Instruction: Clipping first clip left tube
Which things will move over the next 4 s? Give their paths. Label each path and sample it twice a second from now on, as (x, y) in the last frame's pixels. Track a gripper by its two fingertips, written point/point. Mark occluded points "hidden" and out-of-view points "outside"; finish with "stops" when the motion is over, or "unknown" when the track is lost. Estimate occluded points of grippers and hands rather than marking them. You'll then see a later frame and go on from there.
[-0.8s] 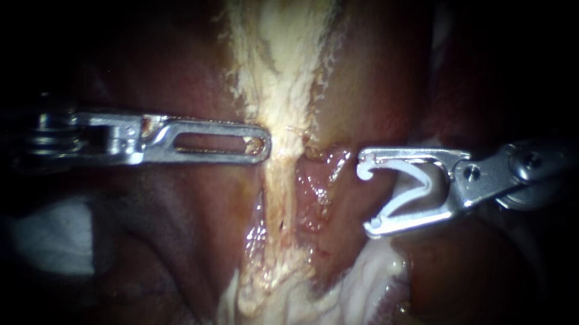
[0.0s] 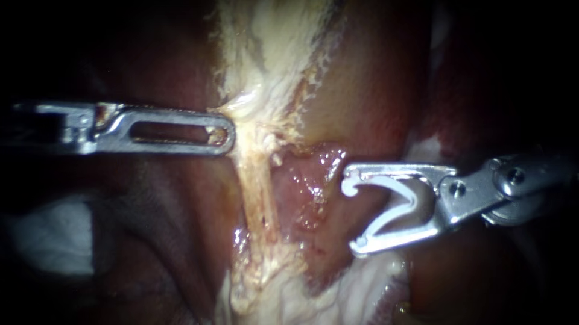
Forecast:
white surgical clip: (381, 210) (339, 221) (297, 232) (269, 240) (262, 244) (255, 248) (245, 262) (231, 272) (227, 272)
pale gallbladder with ducts: (266, 101) (261, 102) (256, 103) (253, 103) stops
left gripper: (234, 134)/(230, 135) (225, 137)/(221, 137) (216, 140)/(212, 139) (211, 143)/(206, 141) stops
right gripper: (345, 171)/(353, 251) (305, 185)/(312, 261) (266, 200)/(271, 272) (240, 210)/(243, 279) (233, 215)/(234, 282) (227, 219)/(226, 286) (215, 238)/(223, 302) (200, 250)/(213, 310) (195, 252)/(209, 308)

